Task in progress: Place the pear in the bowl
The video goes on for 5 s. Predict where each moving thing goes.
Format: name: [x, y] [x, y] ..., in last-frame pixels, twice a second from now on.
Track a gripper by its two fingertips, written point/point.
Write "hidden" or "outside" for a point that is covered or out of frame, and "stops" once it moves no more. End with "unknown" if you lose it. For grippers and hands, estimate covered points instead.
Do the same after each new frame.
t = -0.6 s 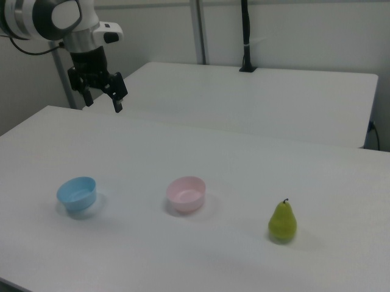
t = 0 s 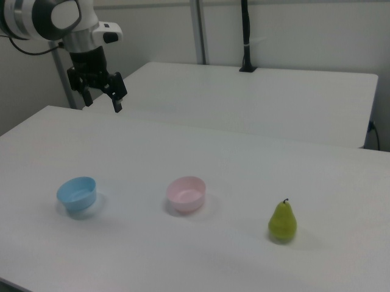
green pear: [283, 222] [283, 222] [283, 222] [283, 222] [283, 222] [283, 222] [279, 216] [275, 210] [263, 196] [236, 170] [210, 144]
gripper: [118, 111]/[92, 105] [129, 111]/[99, 108] [181, 116]/[150, 115] [240, 152]/[207, 148] [269, 186]/[237, 180] [294, 207]/[261, 200] [301, 218]/[272, 212] [293, 220]/[274, 215] [283, 189]/[263, 185] [258, 149]/[239, 147] [223, 131]/[205, 129]

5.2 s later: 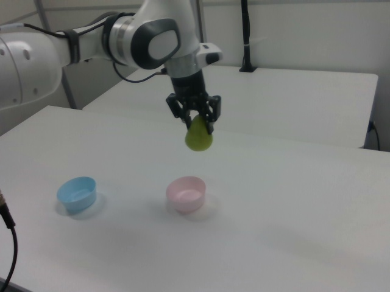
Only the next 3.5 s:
green pear: [199, 133] [191, 157] [187, 174] [188, 182] [189, 187] stops
gripper: [211, 133]/[193, 131] [197, 152]/[181, 150] [198, 176]/[181, 174] [197, 184]/[182, 182] [202, 180]/[177, 177] [199, 158]/[173, 155] [175, 124]/[148, 121] [136, 112]/[107, 106]

